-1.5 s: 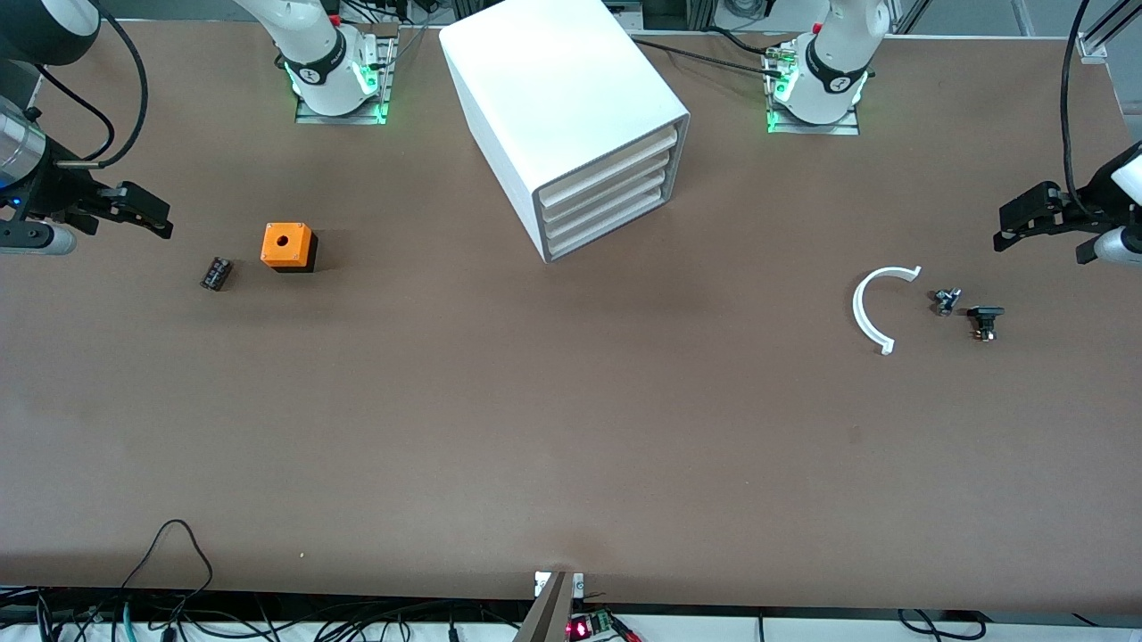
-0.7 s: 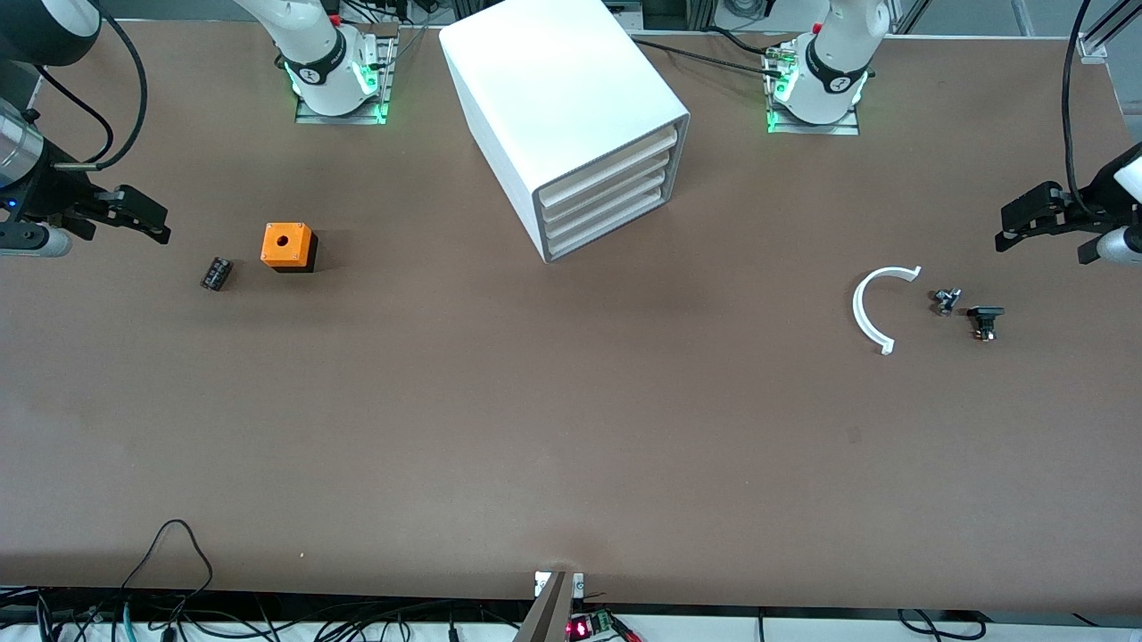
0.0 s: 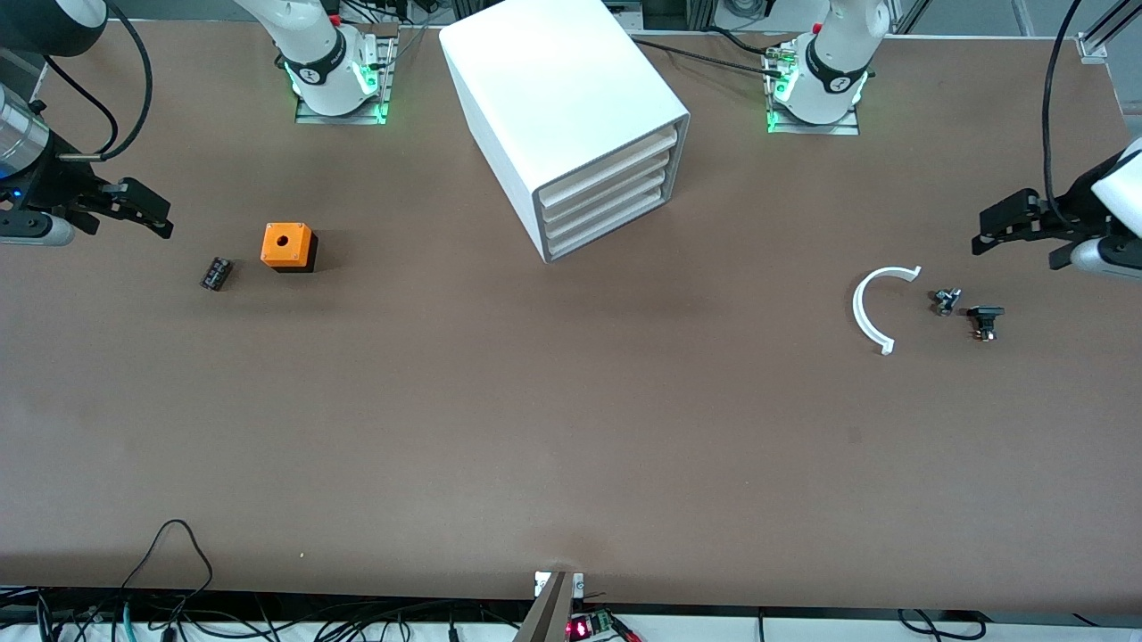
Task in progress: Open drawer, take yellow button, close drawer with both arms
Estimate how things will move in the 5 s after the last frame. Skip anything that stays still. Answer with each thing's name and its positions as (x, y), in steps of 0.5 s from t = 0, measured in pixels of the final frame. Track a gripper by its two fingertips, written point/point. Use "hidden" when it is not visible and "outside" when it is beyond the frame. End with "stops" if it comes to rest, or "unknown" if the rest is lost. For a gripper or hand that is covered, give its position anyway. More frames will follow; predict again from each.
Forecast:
white top drawer: (583, 103) (583, 103) (583, 103) (583, 103) (583, 103) (585, 107) (588, 113) (612, 162) (631, 201) (635, 208) (635, 209)
yellow push button with black body: hidden hidden hidden hidden hidden hidden hidden (626, 210) (637, 231) stops
robot's left gripper: (975, 248)/(1046, 262) (882, 250)/(936, 267) (780, 241)/(818, 256) (668, 192)/(697, 205) (653, 167)/(675, 183) (642, 151)/(663, 168) (636, 143)/(645, 150) (663, 195)/(667, 198) (686, 249)/(697, 254) (733, 300)/(757, 310) (804, 292)/(841, 311)
robot's right gripper: (98, 228)/(166, 233) (98, 228)/(165, 232) (97, 228)/(164, 232) (97, 228)/(165, 232) (98, 228)/(166, 232) (98, 228)/(166, 232) (99, 228)/(167, 232) (100, 228)/(167, 232) (100, 228)/(167, 232) (100, 228)/(168, 232) (153, 243)/(219, 241)

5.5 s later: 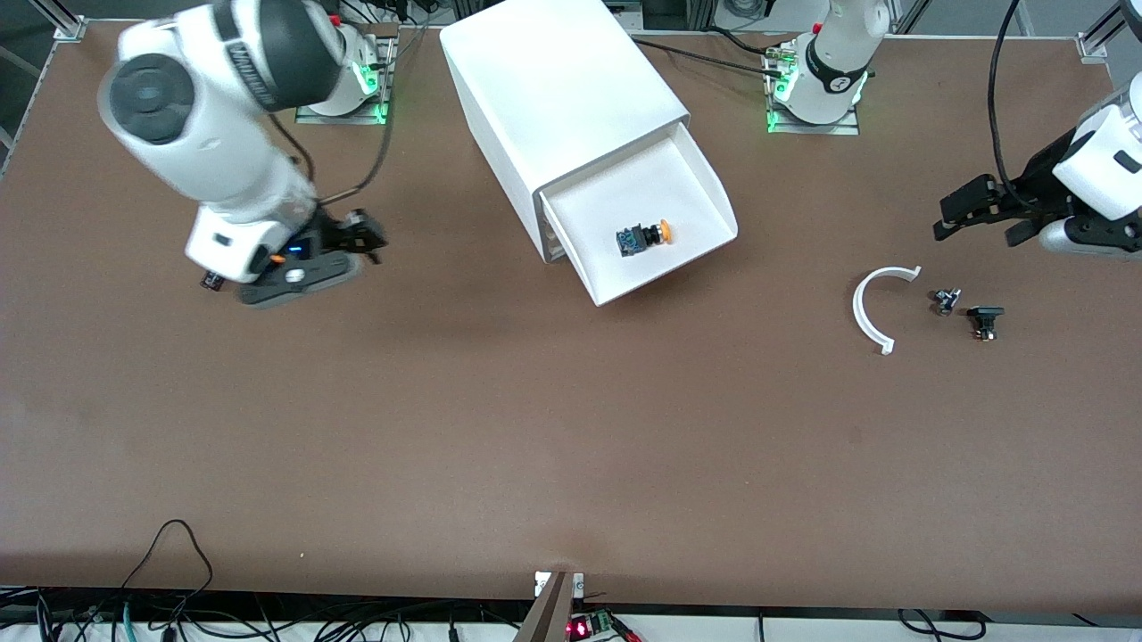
yellow push button with black body: (642, 237) (642, 237) (642, 237) (642, 237) (642, 237) (642, 237) (643, 237) (648, 236) (653, 234) (651, 229) (563, 260)
robot's left gripper: (937, 235)/(1003, 240) (946, 236)/(1018, 231) (946, 236)/(1018, 231) (946, 237)/(1017, 232) (977, 237)/(1049, 236) (976, 237)/(1049, 236) (977, 237)/(1050, 236) (980, 237)/(1052, 236) (978, 238)/(1051, 237) (978, 239)/(1050, 238) (944, 268)/(1012, 265)
robot's right gripper: (307, 280)/(369, 260) (448, 285)/(495, 241) (540, 299)/(551, 242) (606, 253)/(605, 198) (619, 265)/(615, 213) (624, 265)/(619, 215) (636, 257)/(629, 212) (636, 253)/(631, 225) (641, 253)/(638, 232) (652, 246)/(651, 224) (579, 258)/(593, 235)

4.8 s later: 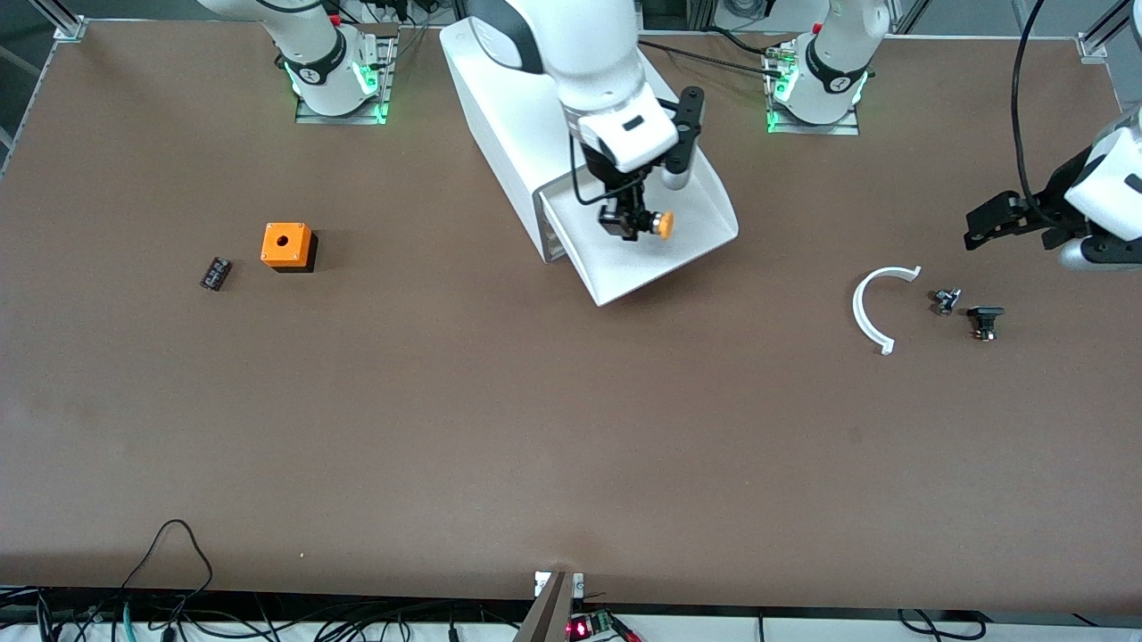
white top drawer: (635, 209) (635, 209) (635, 209) (633, 203) (618, 173) (587, 113) (584, 104) stops
yellow push button with black body: (641, 221) (460, 311) (364, 331) (301, 339) (296, 330) stops
robot's left gripper: (970, 244)/(1041, 243) (867, 288)/(928, 277) (764, 316)/(812, 294) (686, 295)/(728, 271) (639, 252)/(683, 232) (607, 204)/(653, 191) (611, 211)/(658, 197) (751, 309)/(800, 291) (904, 270)/(969, 257) (942, 243)/(1013, 235) (999, 231)/(1073, 228)
robot's right gripper: (629, 241)/(636, 218) (445, 317)/(469, 298) (314, 338)/(340, 334) (289, 339)/(312, 337) (282, 324)/(303, 322) (277, 320)/(304, 317) (245, 321)/(297, 317) (193, 311)/(255, 308) (114, 284)/(182, 287) (99, 260)/(164, 264) (101, 263)/(168, 264)

